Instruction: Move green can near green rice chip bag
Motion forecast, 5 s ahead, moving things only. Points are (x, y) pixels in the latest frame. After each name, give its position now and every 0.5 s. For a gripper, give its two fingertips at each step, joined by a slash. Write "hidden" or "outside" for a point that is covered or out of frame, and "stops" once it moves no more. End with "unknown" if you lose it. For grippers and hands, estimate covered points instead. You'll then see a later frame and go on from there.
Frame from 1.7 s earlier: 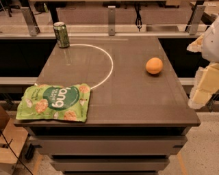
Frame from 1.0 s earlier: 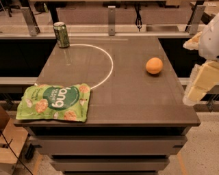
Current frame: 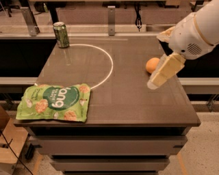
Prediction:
robot gripper: (151, 86)/(158, 37) (135, 78)/(146, 34) (119, 70)/(134, 32) (103, 63)/(123, 31) (99, 61)/(120, 32) (90, 58)/(112, 31) (80, 54)/(102, 30) (69, 51)/(92, 28) (61, 48)/(84, 28) (57, 46)/(79, 28) (52, 45)/(74, 29)

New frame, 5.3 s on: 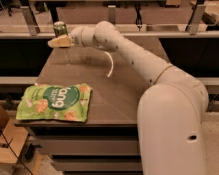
green soda can: (62, 35) (62, 35) (62, 35) (61, 35) (60, 35) (59, 33) (60, 30) (59, 30) (59, 31) (55, 35) (57, 43)
robot gripper: (50, 44)/(71, 29) (46, 41)/(67, 28) (46, 41)/(65, 28) (47, 41)/(63, 29) (51, 39)/(59, 32) (52, 36)/(58, 31) (52, 33)/(59, 28) (53, 34)/(59, 28) (52, 35)/(58, 29) (49, 40)/(54, 33) (51, 48)/(56, 40)

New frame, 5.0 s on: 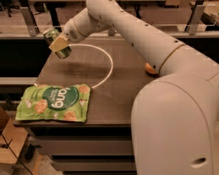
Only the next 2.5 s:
green soda can: (57, 43) (59, 50) (58, 55) (56, 59) (54, 64) (56, 68)
robot gripper: (51, 48)/(56, 40) (53, 55)/(58, 47) (52, 61)/(57, 52) (50, 65)/(55, 56) (48, 71)/(53, 60) (53, 81)/(56, 55)

